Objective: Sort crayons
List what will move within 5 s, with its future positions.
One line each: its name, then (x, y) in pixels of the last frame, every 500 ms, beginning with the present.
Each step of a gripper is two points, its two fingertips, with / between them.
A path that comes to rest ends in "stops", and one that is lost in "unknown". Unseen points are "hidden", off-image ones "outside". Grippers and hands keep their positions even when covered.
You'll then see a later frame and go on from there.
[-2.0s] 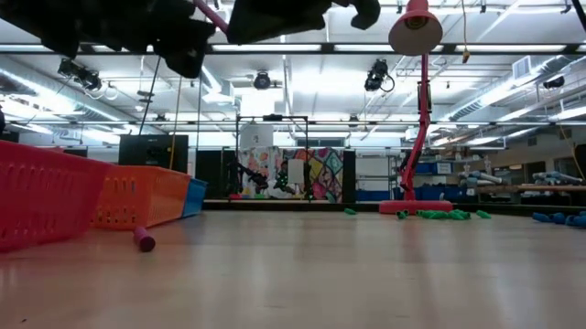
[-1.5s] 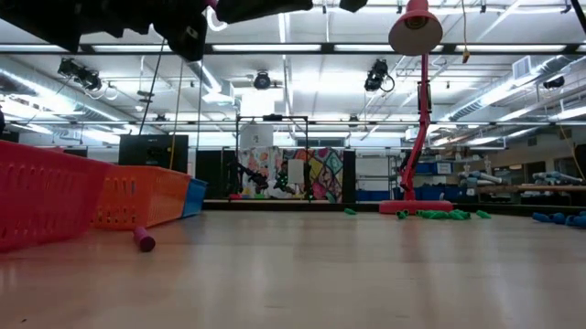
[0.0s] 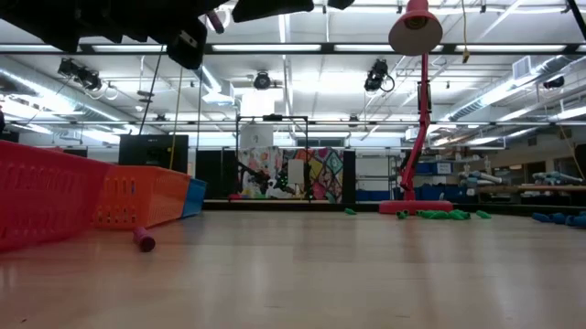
pink crayon: (210, 12) (209, 91) hidden hidden hidden hidden hidden hidden hidden hidden hidden
robot's left gripper: (209, 1)/outside (219, 78)/(217, 75) (193, 143)/(195, 143) (175, 162)/(178, 161) (175, 180)/(177, 180) (171, 198)/(173, 198) (172, 196)/(180, 195) (192, 158)/(199, 154) (201, 111)/(198, 100) (174, 124)/(168, 114) (170, 104)/(160, 90)
robot's right gripper: (201, 12)/(236, 19) (205, 34)/(242, 38) (191, 113)/(227, 118) (193, 104)/(229, 109) (189, 100)/(226, 106) (189, 98)/(226, 104) (189, 98)/(225, 104) (178, 105)/(216, 112) (155, 118)/(194, 129) (151, 171)/(193, 170) (144, 169)/(188, 171)

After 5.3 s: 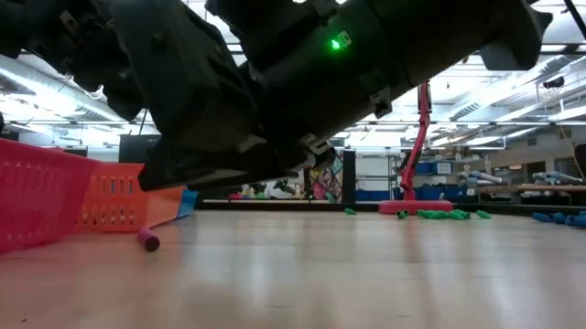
magenta crayon: (148, 239) (149, 239) (149, 239) (158, 238) (177, 236) (206, 228) (226, 210) (259, 90) (238, 9) hidden hidden
robot's left gripper: (170, 104)/(160, 90) (171, 104)/(161, 90) (171, 104)/(162, 90) (171, 104)/(162, 91) (171, 99)/(159, 86) (188, 55)/(174, 43) (181, 76)/(167, 68) (188, 78)/(175, 69) (191, 34)/(173, 15) outside outside
robot's right gripper: (147, 179)/(190, 181) (116, 137)/(167, 143) (106, 206)/(159, 197) (138, 249)/(177, 241) (180, 257)/(195, 256) (220, 250)/(226, 250) (233, 217)/(239, 217) (255, 104)/(260, 105) outside outside outside

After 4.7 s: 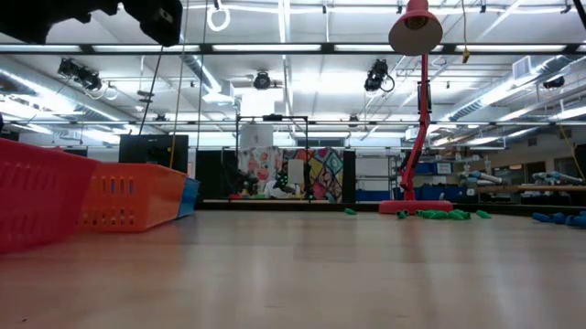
magenta crayon: hidden hidden hidden hidden hidden (197, 83) (188, 144) (185, 152) hidden hidden hidden
robot's left gripper: outside outside outside outside outside (204, 70)/(201, 66) (195, 132)/(196, 131) (184, 144)/(186, 144) (159, 165)/(162, 164) (156, 182)/(159, 181) (153, 192)/(159, 192)
robot's right gripper: outside outside outside outside outside (231, 76)/(254, 78) (272, 162)/(293, 159) (272, 167)/(287, 158) (261, 187)/(270, 175) (248, 186)/(257, 174) (246, 185)/(253, 173)

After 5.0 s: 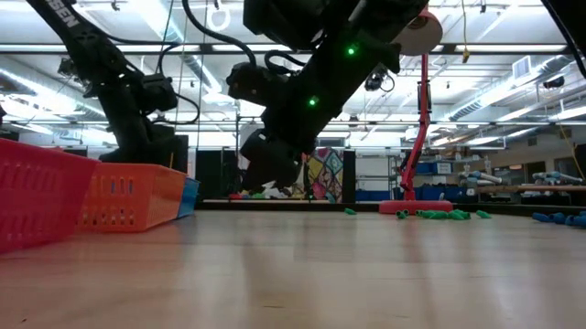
robot's left gripper: (153, 192)/(159, 192) (171, 166)/(180, 164) (179, 137)/(185, 133) (178, 120)/(182, 114) (177, 103)/(177, 94) (175, 117)/(175, 108) (177, 108)/(179, 100) (172, 109)/(172, 101) (164, 105)/(159, 96) (158, 78)/(148, 67) (159, 78)/(148, 67)
robot's right gripper: (246, 185)/(254, 173) (266, 177)/(274, 167) (311, 136)/(319, 131) (367, 110)/(373, 112) (405, 92)/(410, 97) (422, 105)/(424, 110) (434, 104)/(437, 107) (443, 93)/(445, 98) (448, 97)/(450, 104) (449, 98)/(451, 104) (453, 103)/(457, 110)

